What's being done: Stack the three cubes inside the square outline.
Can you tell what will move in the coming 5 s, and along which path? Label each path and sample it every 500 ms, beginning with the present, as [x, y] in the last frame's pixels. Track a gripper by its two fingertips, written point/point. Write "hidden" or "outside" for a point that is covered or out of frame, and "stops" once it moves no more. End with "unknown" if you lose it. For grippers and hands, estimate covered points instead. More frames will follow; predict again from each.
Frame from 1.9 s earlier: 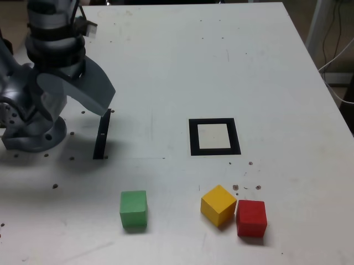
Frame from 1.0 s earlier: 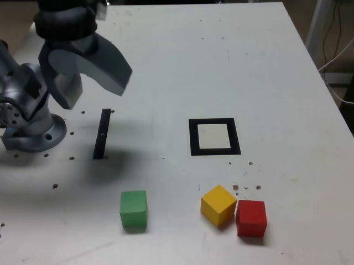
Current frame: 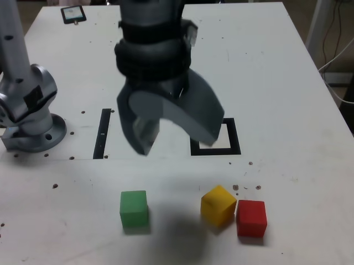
yellow cube: [218, 205] [218, 205] hidden hidden hidden [218, 205] [217, 204] [215, 202] [214, 201] stops
gripper: [217, 156]/[153, 143] [224, 188]/[158, 188] [261, 210]/[195, 223] [278, 225]/[217, 240] [288, 227]/[231, 240] [295, 229]/[239, 241] [293, 226]/[241, 237] [280, 229]/[230, 236] [271, 234]/[235, 239] [265, 233]/[245, 237] [264, 228]/[251, 230]

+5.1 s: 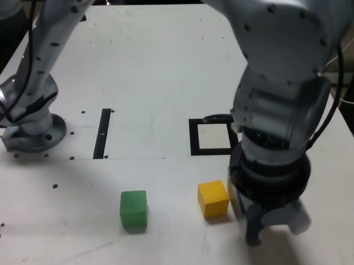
red cube: hidden [252, 152] [206, 116] [216, 128] [215, 123] [212, 125] [212, 128] [215, 132] [215, 132] hidden hidden
gripper: [270, 227]/[257, 229] [251, 178]/[237, 178] [205, 136]/[194, 135] [222, 153]/[209, 151] [217, 147]/[205, 146] [222, 147]/[203, 145] [227, 150]/[201, 146] [245, 157]/[203, 150] [245, 146]/[196, 139] [231, 163]/[177, 162] [233, 191]/[185, 189]

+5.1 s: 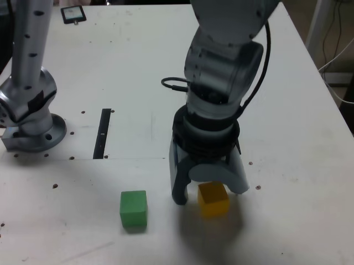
yellow cube: [213, 199] [213, 199] [213, 194] [214, 163] [213, 120] [214, 115] stops
gripper: [232, 194]/[185, 192] [230, 208]/[195, 207] [213, 206]/[200, 205] [215, 171]/[204, 170] [219, 115]/[208, 114] [215, 126]/[205, 125] [222, 126]/[204, 124] [252, 127]/[203, 121] [248, 120]/[198, 114] [205, 132]/[148, 123] [154, 178]/[93, 172]

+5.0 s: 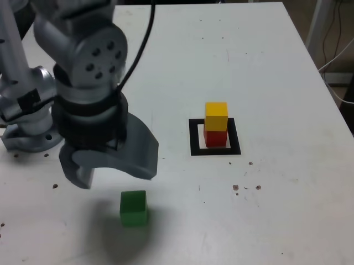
green cube: [134, 209] [134, 209] [135, 210] [136, 210] [139, 200] [152, 157] [178, 128] [203, 100] [217, 99] stops
gripper: [154, 178]/[93, 172] [161, 209]/[104, 203] [159, 216]/[116, 213] [160, 211]/[128, 210] [139, 207]/[133, 207] [152, 152]/[146, 152] [186, 102]/[180, 101] [205, 99]/[199, 99] [214, 103]/[208, 103] stops

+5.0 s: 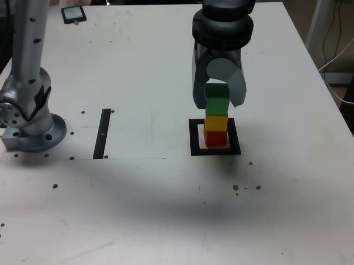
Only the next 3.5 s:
gripper: [215, 102]/[210, 101] [215, 100]/[210, 100] [246, 104]/[208, 102] [257, 103]/[205, 100] [259, 92]/[203, 90] [225, 73]/[170, 73] [173, 104]/[122, 100] [139, 123]/[90, 115]

